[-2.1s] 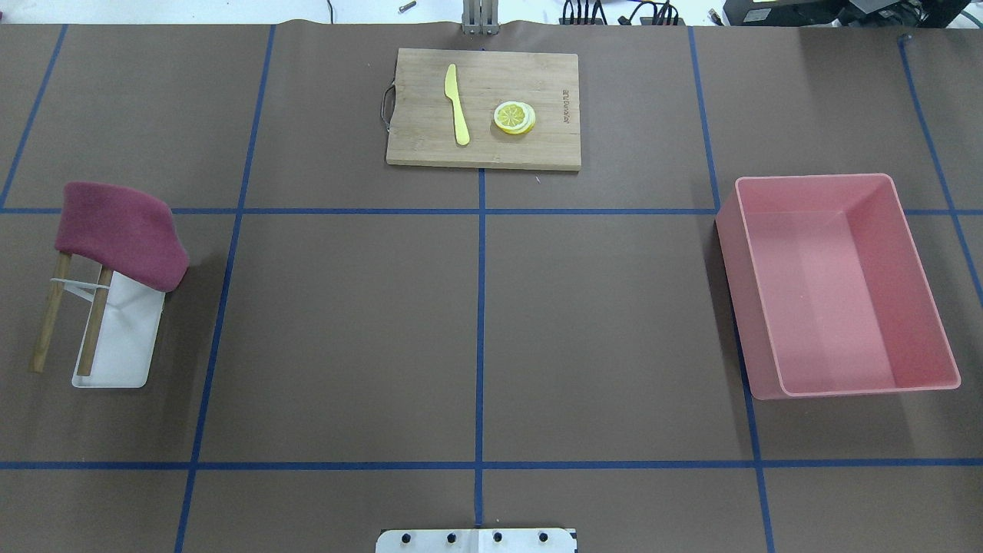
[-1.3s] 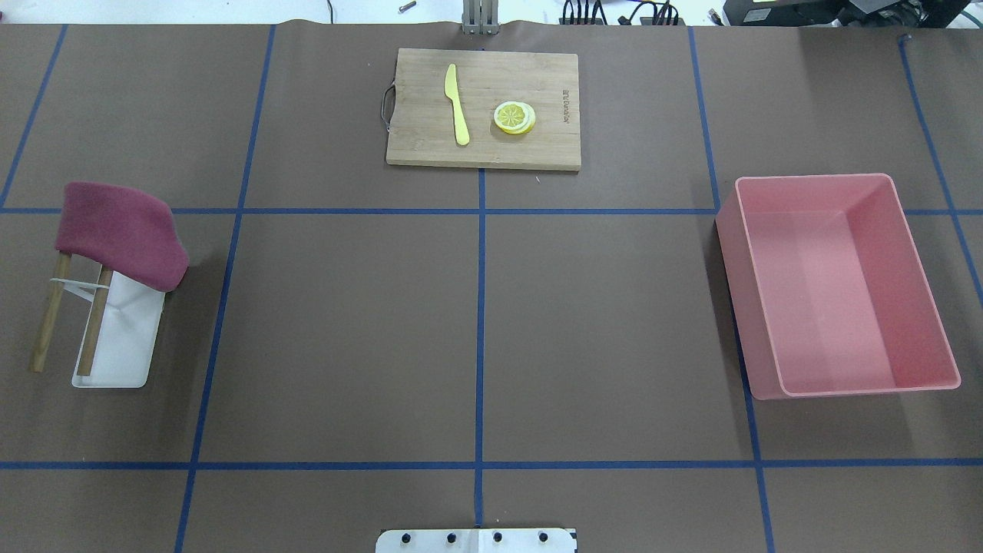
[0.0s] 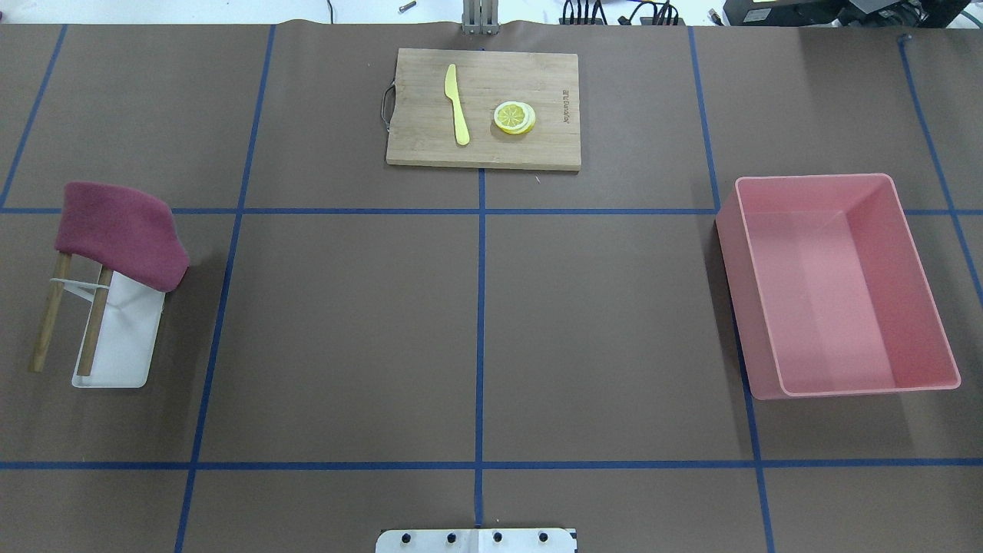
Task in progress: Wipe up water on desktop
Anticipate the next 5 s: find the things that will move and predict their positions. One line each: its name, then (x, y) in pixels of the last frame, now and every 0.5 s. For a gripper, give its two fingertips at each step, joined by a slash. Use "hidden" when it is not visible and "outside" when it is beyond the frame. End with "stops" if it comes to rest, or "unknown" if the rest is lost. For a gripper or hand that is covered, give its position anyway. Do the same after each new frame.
pink cloth: (123, 235) (123, 235) (123, 235) (123, 235) (123, 235) (123, 235) (123, 235) (110, 228) (82, 208) (67, 159) (109, 98)
robot's left gripper: outside outside outside (5, 166)/(52, 148) (52, 191)/(96, 173) (50, 201)/(92, 183) (64, 206)/(82, 199) (70, 207)/(73, 206) (19, 176)/(22, 174) outside (54, 50)/(56, 47)

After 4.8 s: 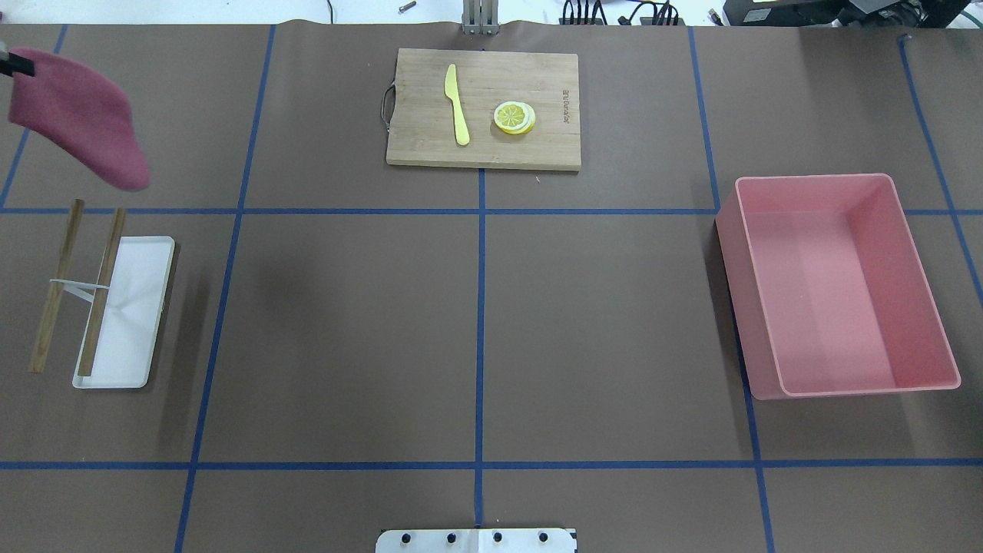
pink cloth: (80, 117) (170, 90) (266, 101) (356, 122) (421, 150) (468, 183) (514, 216) (528, 236) (531, 239) (531, 237) (541, 233)
robot's left gripper: (28, 74)/(30, 72) (123, 36)/(125, 32) (230, 54)/(232, 51) (332, 75)/(334, 72) (395, 95)/(396, 92) (449, 139)/(450, 135) (488, 172)/(490, 169) (504, 192)/(506, 188) (504, 199)/(506, 196) (496, 202)/(505, 187) (424, 190)/(464, 134)
robot's right gripper: outside outside (872, 85)/(920, 64) (715, 105)/(764, 72) (574, 191)/(625, 149) (519, 235)/(571, 190) (516, 240)/(564, 199) (517, 242)/(557, 208) (529, 230)/(539, 222) (533, 227)/(535, 225) (551, 221)/(554, 219)

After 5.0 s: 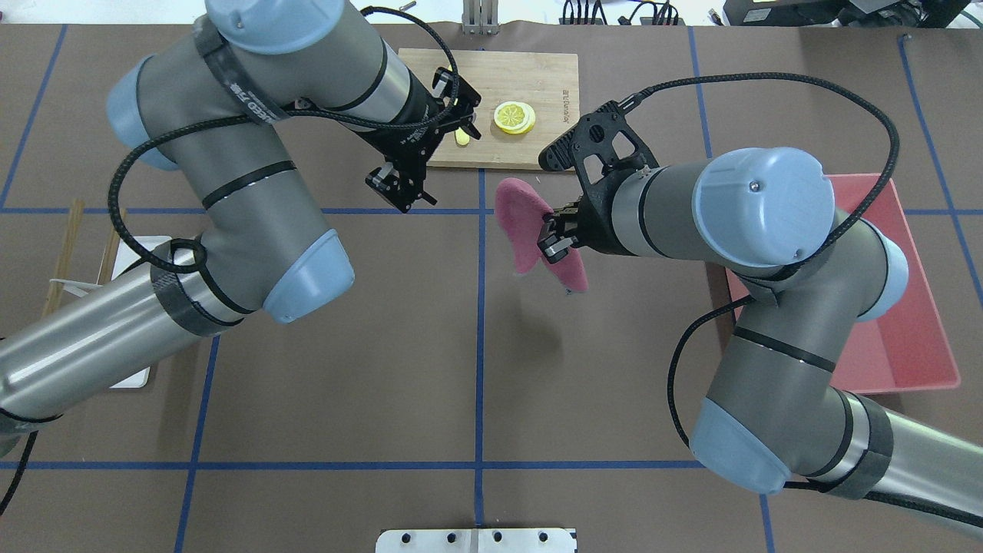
pink cloth: (538, 233) (586, 218) (620, 214) (619, 236) (618, 258) (605, 293) (556, 374) (546, 390) (570, 344) (598, 290) (618, 258)
robot's left gripper: (430, 192)/(468, 136) (292, 154)/(356, 125) (174, 136)/(242, 122) (124, 142)/(193, 127) (100, 143)/(170, 132) (43, 125)/(117, 118) (12, 114)/(88, 112) stops
robot's right gripper: (549, 221)/(552, 219) (596, 206)/(598, 204) (638, 186)/(640, 184) (644, 208)/(646, 206) (633, 254)/(635, 252) (590, 323)/(592, 320) (546, 389)/(548, 387) (534, 384)/(537, 382) (563, 330)/(566, 328) (605, 265)/(608, 263) (644, 205)/(646, 203)

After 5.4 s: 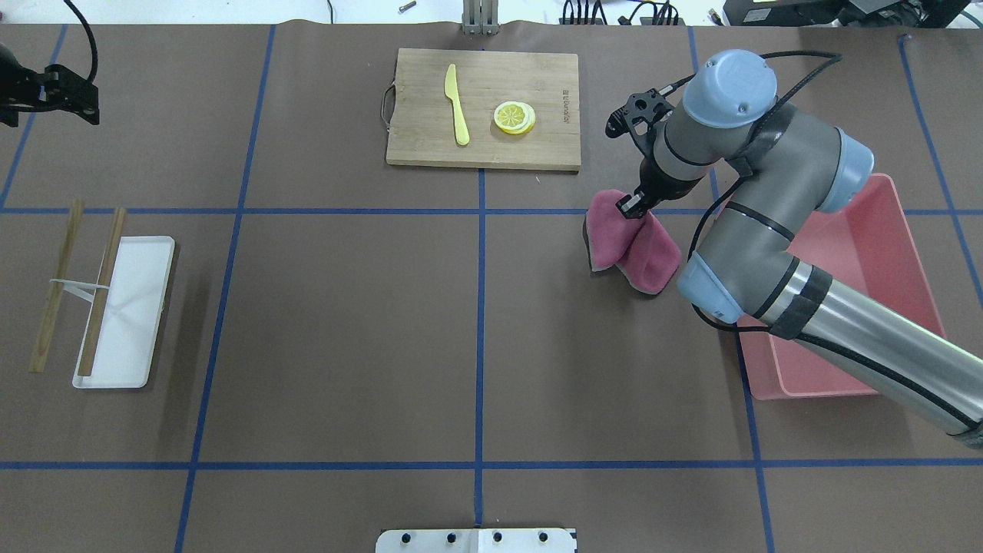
pink cloth: (631, 243) (630, 302) (643, 386) (631, 381) (630, 321) (631, 252) (638, 171) (699, 111) (813, 170) (880, 256) (858, 277)
robot's right gripper: (637, 214)/(639, 213) (628, 277)/(630, 276) (638, 367)/(640, 366) (627, 373)/(629, 371) (625, 282)/(627, 280) (632, 217)/(634, 216) (640, 150)/(643, 148) (714, 76)/(717, 75) (858, 133)/(861, 133) (914, 232)/(917, 232) (894, 260)/(923, 255)

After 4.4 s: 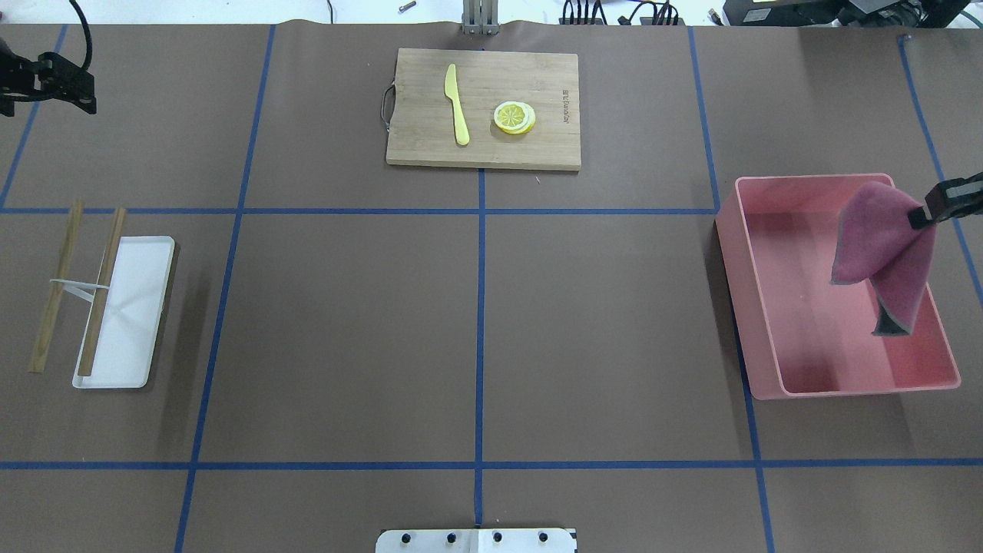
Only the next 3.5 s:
pink cloth: (885, 252) (863, 273) (840, 294) (822, 312) stops
robot's left gripper: (11, 107)/(87, 104) (12, 107)/(87, 104) (5, 109)/(81, 107) outside outside outside outside outside
robot's right gripper: (912, 221)/(914, 220) (895, 257)/(918, 253) (905, 257)/(962, 249) outside outside outside outside outside

